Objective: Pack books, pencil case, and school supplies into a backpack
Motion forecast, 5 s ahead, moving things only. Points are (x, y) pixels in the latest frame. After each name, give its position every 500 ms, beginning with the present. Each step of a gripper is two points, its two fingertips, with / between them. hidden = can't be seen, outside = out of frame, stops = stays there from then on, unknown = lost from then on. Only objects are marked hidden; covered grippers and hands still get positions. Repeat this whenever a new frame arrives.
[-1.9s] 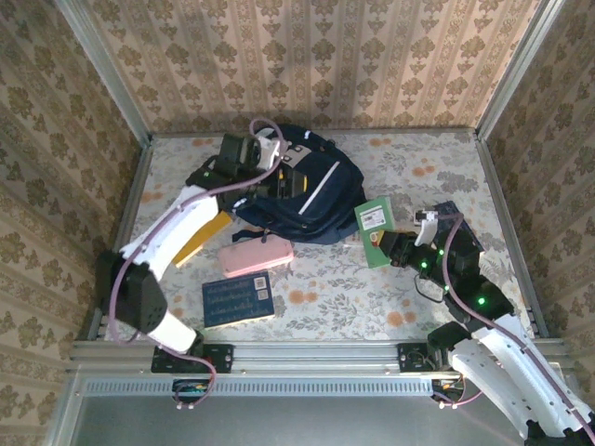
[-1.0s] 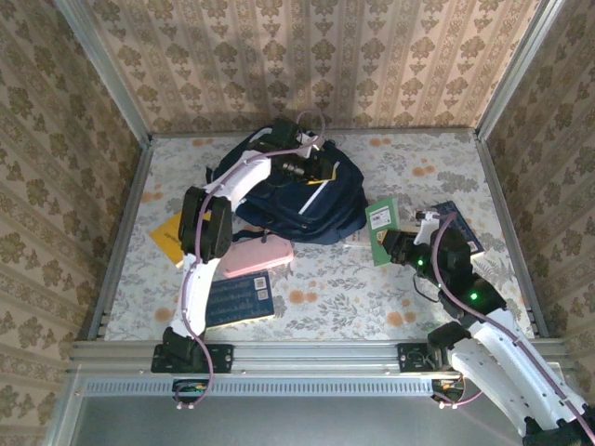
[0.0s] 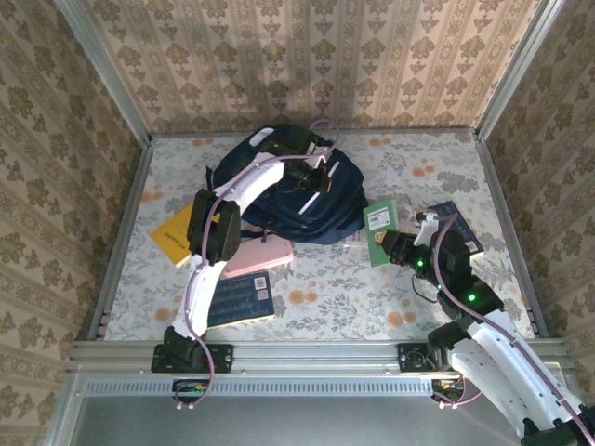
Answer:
navy backpack: (291, 185) (286, 176) (292, 175) (309, 175) (312, 173) (304, 173) (289, 174) (276, 176) stops
green book: (382, 233) (372, 208) (351, 184) hidden hidden hidden hidden hidden hidden hidden hidden
clear plastic stationery case: (379, 235) (379, 235) (379, 235) (379, 235) (379, 235) (379, 235) (379, 235) (379, 235) (378, 236) (368, 242) (365, 243)
yellow book: (191, 229) (191, 229) (191, 229) (191, 229) (191, 229) (191, 229) (184, 231) (173, 235) stops
left gripper: (328, 184)/(328, 190) (298, 142)/(298, 147) (295, 125)/(295, 130) (306, 122)/(306, 125) (304, 116)/(304, 120) (301, 117)/(301, 121) (298, 123)/(299, 131) (304, 137)/(304, 150) (329, 160)/(328, 173) (334, 192)/(320, 206) (332, 223)/(314, 231)
right gripper: (380, 237)/(382, 242) (372, 210)/(373, 215) (351, 184)/(353, 188) (321, 176)/(323, 181) (298, 176)/(300, 183) (309, 172)/(322, 177) (348, 185)/(366, 188) (379, 212)/(389, 218) (379, 226)/(389, 230) (363, 234)/(373, 238) (380, 229)/(390, 235)

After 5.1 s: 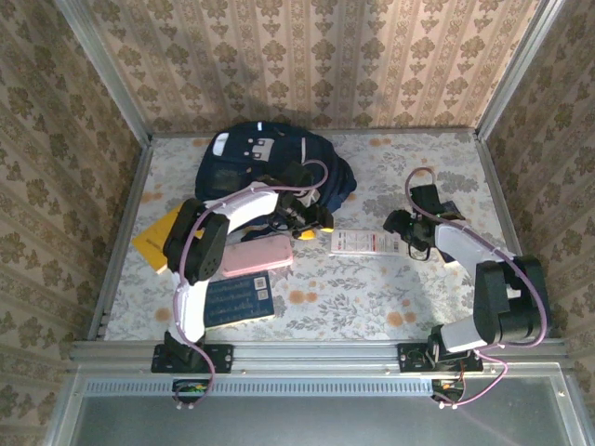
clear plastic stationery case: (365, 242) (365, 242) (361, 242) (358, 241) (354, 241) (353, 241) (353, 241) (351, 240) (354, 237) (348, 221) (334, 197)
left gripper: (332, 230)/(313, 235) (336, 236)/(320, 245) (336, 234)/(319, 241) (336, 231)/(318, 237) (334, 232)/(315, 236) (332, 235)/(312, 238) (330, 236)/(310, 238) (330, 236)/(310, 239) (337, 234)/(325, 237) (333, 219)/(328, 222) (321, 196)/(319, 200)
right gripper: (385, 228)/(395, 234) (381, 233)/(394, 242) (377, 234)/(391, 242) (373, 234)/(387, 243) (370, 234)/(385, 243) (370, 234)/(385, 243) (369, 234)/(384, 243) (368, 234)/(383, 244) (367, 234)/(384, 245) (366, 222)/(383, 234) (364, 201)/(380, 216)

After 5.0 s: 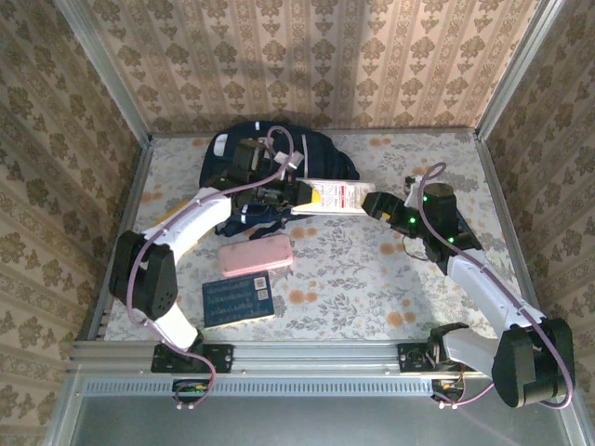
navy backpack: (276, 175) (276, 175) (276, 175) (276, 175) (276, 175) (278, 175) (293, 173) (316, 171) (335, 170) (343, 173) (340, 172)
clear plastic stationery case: (334, 197) (337, 204) (353, 204) (383, 207) (382, 214) (382, 216) (385, 208) (390, 196) (387, 187) (350, 190) hidden
left gripper: (321, 196)/(319, 200) (320, 203)/(318, 207) (310, 195)/(310, 205) (297, 151)/(292, 168) (305, 149)/(306, 161) (313, 153)/(314, 162) (315, 147)/(315, 154) (314, 128)/(314, 134) (317, 115)/(317, 119) (332, 121)/(332, 125) (330, 117)/(330, 122)
right gripper: (364, 201)/(380, 216) (359, 201)/(363, 206) (374, 203)/(377, 207) (397, 209)/(399, 214) (394, 214)/(396, 219) (392, 216)/(394, 220) (396, 210)/(398, 215) (402, 201)/(404, 205) (399, 193)/(401, 197) (360, 190)/(362, 195) (332, 187)/(334, 193)

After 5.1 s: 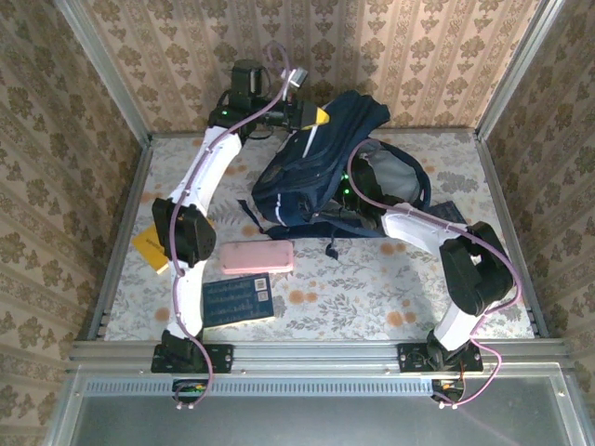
navy backpack: (339, 171) (332, 169) (313, 172) (286, 178) stops
pink pencil case: (257, 257) (257, 257) (257, 257) (257, 257) (257, 257) (263, 257) (287, 260) (309, 262) (323, 263) (318, 262) (316, 259)
left gripper: (328, 116)/(328, 121) (317, 112)/(317, 117) (309, 119)/(311, 127) (290, 144)/(293, 155) (252, 199)/(247, 214) (240, 247)/(226, 266) (264, 238)/(253, 254) (287, 239)/(274, 252) (302, 249)/(286, 260) (308, 254)/(294, 266) (312, 255)/(300, 262)
right gripper: (327, 187)/(329, 192) (335, 170)/(351, 175) (352, 180)/(378, 182) (350, 208)/(374, 204) (306, 229)/(322, 224) (270, 246)/(281, 243) (281, 259)/(292, 256) (303, 265)/(314, 262) (319, 264)/(332, 263) (315, 265)/(335, 266) (315, 263)/(333, 268)

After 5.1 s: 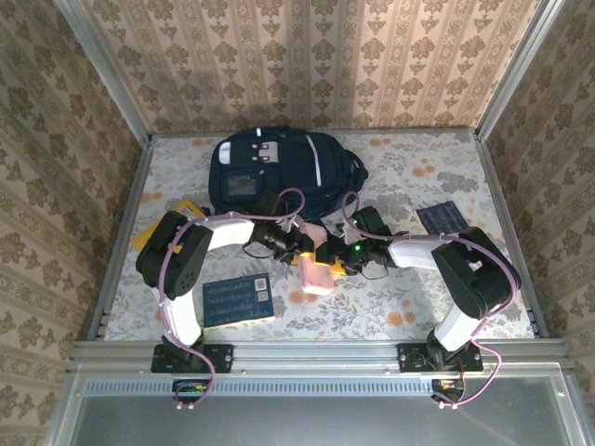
navy backpack: (284, 179) (284, 179) (284, 179) (284, 179) (284, 179) (284, 179) (284, 179) (285, 179) (287, 180) (302, 181) (329, 183)
pink pencil case: (315, 258) (320, 243) (326, 216) (335, 193) (360, 190) (373, 198) (375, 210) (374, 215) (382, 214) (385, 209) (358, 211)
left gripper: (312, 255)/(301, 261) (320, 239)/(307, 249) (326, 212)/(313, 226) (328, 185)/(318, 200) (318, 152)/(319, 165) (311, 144)/(310, 158) (315, 151)/(306, 164) (324, 157)/(317, 165) (324, 158)/(321, 163) (324, 146)/(323, 151) (329, 135)/(328, 140)
right gripper: (315, 262)/(332, 269) (324, 242)/(338, 253) (336, 222)/(347, 240) (350, 207)/(357, 228) (372, 208)/(376, 219) (382, 217)/(384, 223) (382, 226)/(385, 232) (381, 230)/(384, 235) (386, 230)/(389, 235) (388, 225)/(391, 230) (368, 220)/(370, 226)

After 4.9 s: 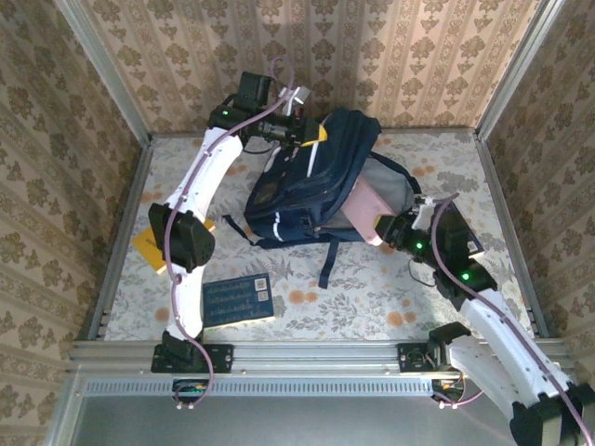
navy backpack: (327, 182) (334, 184) (334, 182) (326, 179) (326, 193) stops
dark blue book: (238, 301) (238, 301) (238, 301) (238, 301) (238, 301) (238, 301) (238, 301) (238, 301) (262, 301) (275, 300) (277, 297)
left gripper: (326, 134)/(325, 139) (335, 134)/(334, 139) (333, 129)/(332, 134) (321, 124)/(320, 129) (326, 131)/(327, 141) (290, 166)/(291, 180) (238, 233)/(221, 253) (238, 274)/(203, 300) (264, 278)/(230, 301) (272, 270)/(247, 288) (266, 257)/(253, 272)
right gripper: (375, 220)/(377, 226) (345, 214)/(350, 221) (326, 206)/(335, 214) (334, 194)/(351, 196) (370, 191)/(391, 197) (340, 231)/(348, 223) (301, 276)/(298, 262) (279, 287)/(285, 285) (286, 290)/(297, 294) (295, 290)/(306, 297) (300, 288)/(311, 298)

